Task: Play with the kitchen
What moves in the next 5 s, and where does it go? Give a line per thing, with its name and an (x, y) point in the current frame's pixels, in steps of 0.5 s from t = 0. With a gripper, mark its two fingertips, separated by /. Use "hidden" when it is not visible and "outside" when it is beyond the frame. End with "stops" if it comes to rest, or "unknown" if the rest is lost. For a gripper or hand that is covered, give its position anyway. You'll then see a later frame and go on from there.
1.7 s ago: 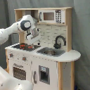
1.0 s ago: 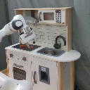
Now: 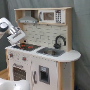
gripper: (24, 42)/(20, 46) (20, 40)/(15, 45) (15, 40)/(11, 44) (11, 39)/(9, 44) (10, 38)/(9, 42) (8, 36)/(8, 40) (5, 35)/(7, 39) (2, 36)/(5, 40) outside/(4, 40) outside/(2, 40) outside/(2, 40)

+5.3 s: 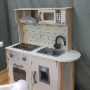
gripper: outside/(2, 41) outside/(2, 44) outside/(2, 46) outside/(3, 48) outside/(5, 51) (0, 53)/(7, 54) outside/(5, 56) outside/(2, 58) outside/(4, 60) (0, 62)/(8, 64) (4, 64)/(11, 67)

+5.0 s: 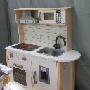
gripper: (4, 64)/(11, 67) (8, 64)/(14, 68) (10, 63)/(15, 69) (10, 62)/(15, 68) (10, 61)/(14, 68) (10, 60)/(14, 67) (11, 60)/(14, 68) (12, 62)/(14, 70) (13, 63)/(14, 71) (15, 63)/(15, 71) (18, 65)/(18, 73)

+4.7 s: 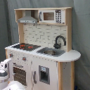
white oven door with window and gray handle: (20, 76) (20, 76) (20, 76) (20, 76) (20, 76) (19, 76) (19, 76) (18, 76) (18, 77) (17, 77) (15, 77)
gripper: (16, 63)/(16, 71) (19, 65)/(19, 73) (20, 64)/(20, 71) (21, 63)/(20, 70) (20, 63)/(20, 70) (20, 66)/(20, 66) (19, 67)/(19, 67) (18, 67)/(18, 67) (18, 67)/(18, 67) (16, 68)/(16, 68) (14, 68)/(14, 68)

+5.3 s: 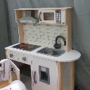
white oven door with window and gray handle: (14, 78) (14, 78) (14, 78) (17, 77) (18, 76) stops
gripper: (13, 69)/(13, 69) (12, 69)/(12, 69) (12, 65)/(12, 73) (12, 64)/(12, 72) (12, 60)/(12, 68) (11, 57)/(12, 65) (11, 53)/(11, 62) (10, 50)/(11, 58) (10, 47)/(11, 56) (10, 46)/(11, 54) (11, 45)/(12, 53)

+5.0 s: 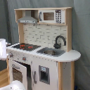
gripper: (11, 45)/(12, 53) (12, 44)/(13, 51) (13, 44)/(14, 50) (14, 45)/(15, 51) (15, 47)/(16, 52) (16, 49)/(17, 54) (16, 51)/(18, 55) (16, 53)/(18, 56) (17, 56)/(20, 58) (19, 59)/(23, 61) (21, 62)/(25, 63)

